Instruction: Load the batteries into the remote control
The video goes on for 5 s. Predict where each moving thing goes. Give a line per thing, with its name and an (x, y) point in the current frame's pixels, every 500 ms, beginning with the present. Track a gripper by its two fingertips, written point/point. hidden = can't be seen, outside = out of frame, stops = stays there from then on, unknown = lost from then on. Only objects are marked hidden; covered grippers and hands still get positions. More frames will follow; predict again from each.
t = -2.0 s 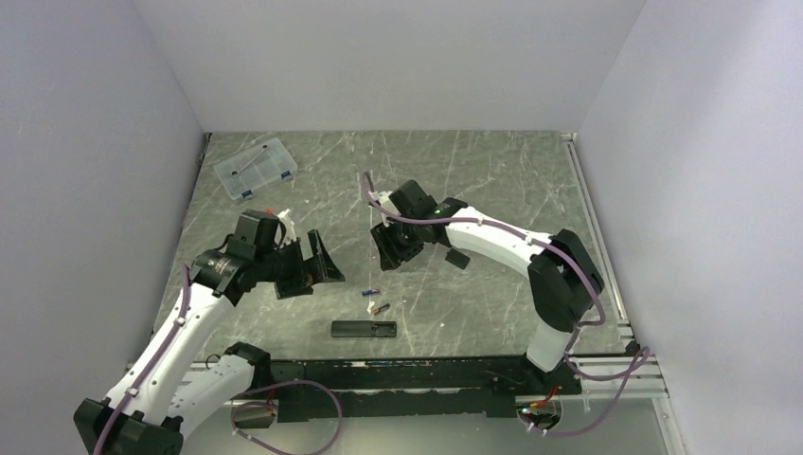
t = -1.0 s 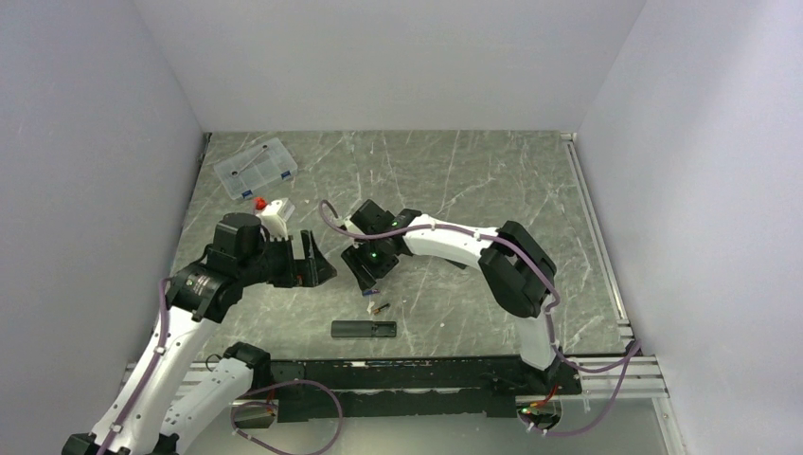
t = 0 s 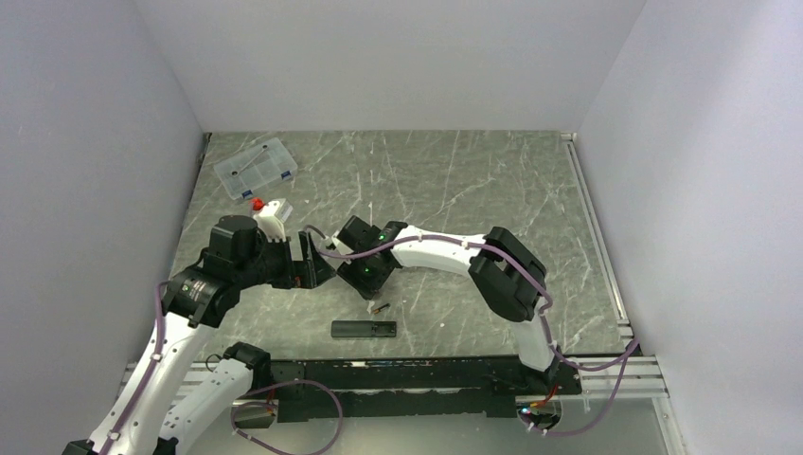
blue battery: hidden hidden hidden (403, 290) (415, 287) (418, 299) stops
robot's right gripper: (365, 298)/(376, 284) (368, 297)/(375, 287) (372, 292)/(373, 291) (389, 288)/(391, 287) (413, 286)/(415, 286) (416, 295)/(418, 296) (423, 295)/(425, 296) (422, 295)/(428, 299) (421, 285)/(432, 289) (419, 275)/(424, 274) (423, 281)/(426, 279)

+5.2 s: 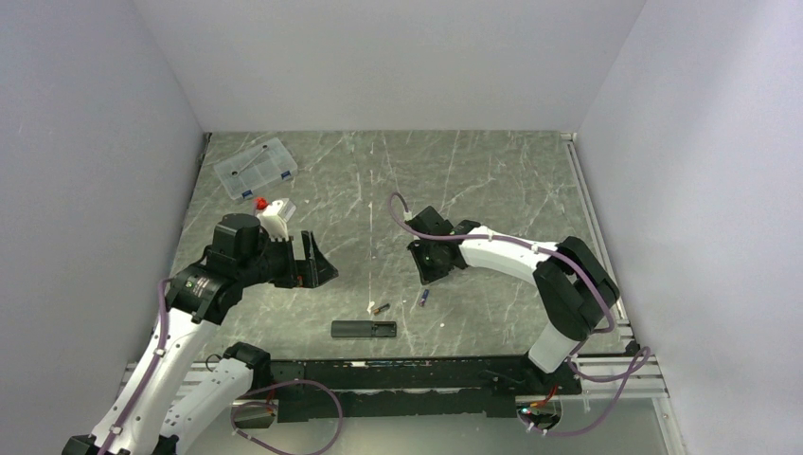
blue battery: (424, 298) (424, 298) (423, 300) (422, 306) (418, 316) (416, 318) (415, 318) hidden hidden hidden hidden
robot's right gripper: (423, 282)/(426, 280) (423, 284)/(427, 283) (425, 290)/(428, 288) (427, 301)/(430, 300) (424, 306)/(429, 304) (418, 313)/(428, 308) (418, 324)/(427, 318) (415, 323)/(422, 317) stops

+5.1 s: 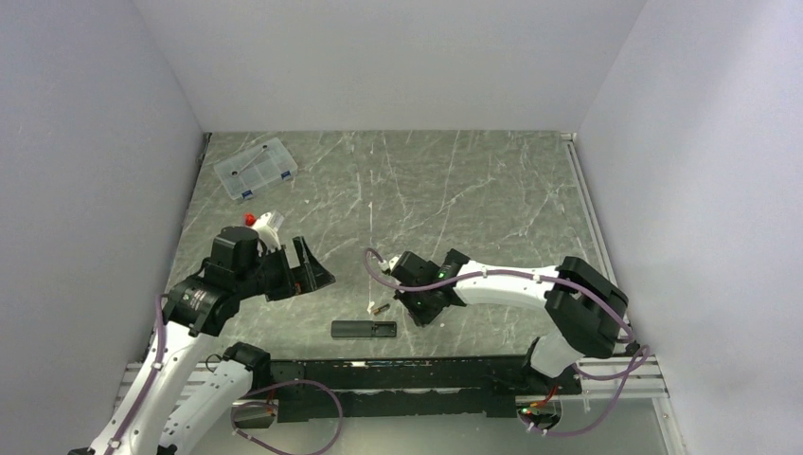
robot's left gripper: (304, 285)/(333, 277) (307, 311)/(336, 294) (315, 318)/(342, 298) (320, 325)/(345, 305) stops
robot's right gripper: (418, 321)/(419, 321) (415, 313)/(415, 313) (409, 310)/(409, 310) (401, 321)/(401, 321) (399, 323)/(399, 323) (396, 324)/(396, 324) stops

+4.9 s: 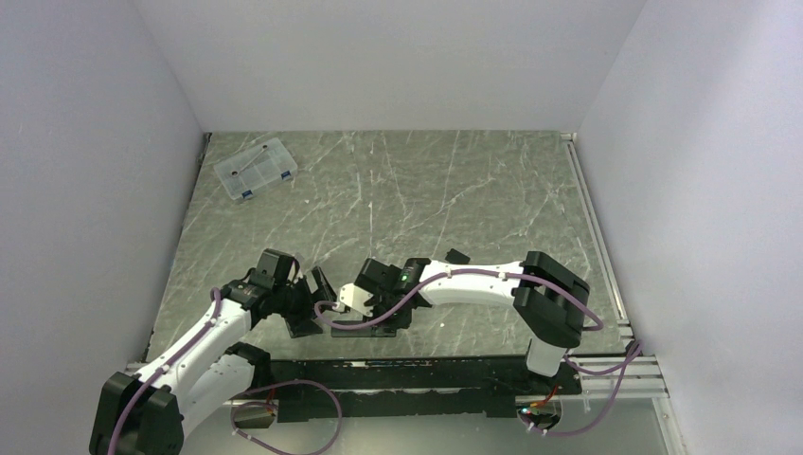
robot's right gripper: (394, 328)/(395, 324) (394, 328)/(394, 323) (393, 328)/(393, 323) (392, 329)/(392, 322) (389, 331)/(390, 322) (387, 330)/(388, 322) (387, 329)/(388, 323) (387, 328)/(387, 324) (387, 329)/(388, 322) (383, 324)/(384, 315) (382, 306)/(385, 297)

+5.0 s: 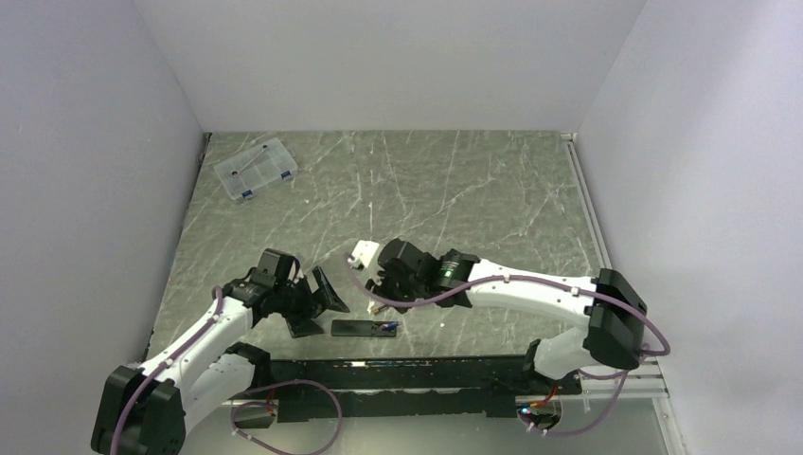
robot's right gripper: (385, 301)/(389, 293) (404, 310)/(408, 307) (394, 317)/(399, 316) (395, 316)/(400, 315) (400, 319)/(406, 318) (400, 323)/(406, 322) (399, 324)/(405, 323) stops

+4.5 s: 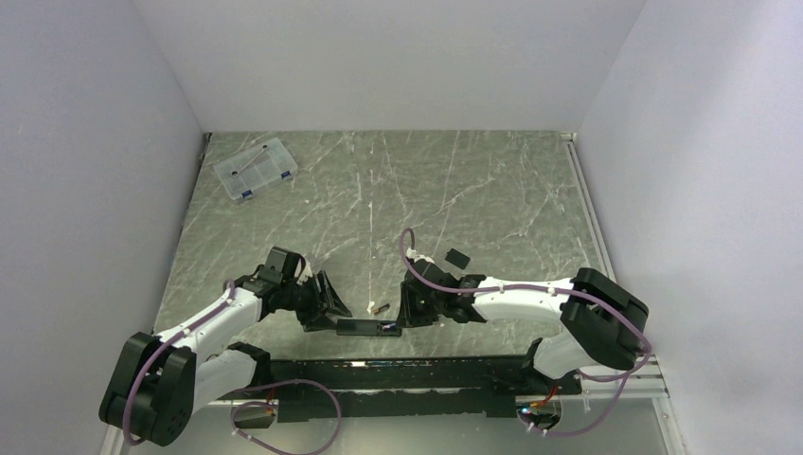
robot's left gripper: (336, 325)/(350, 314) (336, 327)/(350, 316) (334, 329)/(352, 315) (328, 315)/(352, 297) (331, 251)/(357, 227) (329, 252)/(354, 224) (331, 254)/(356, 226) (331, 256)/(356, 226) (328, 261)/(353, 232) (325, 266)/(350, 236) (322, 272)/(347, 243)
robot's right gripper: (397, 324)/(401, 323) (400, 322)/(400, 322) (400, 320)/(405, 319) (395, 307)/(410, 303) (400, 302)/(416, 296) (369, 301)/(385, 293) (345, 325)/(367, 302) (342, 343)/(357, 315) (342, 345)/(356, 313) (344, 349)/(357, 315) (348, 338)/(356, 319)

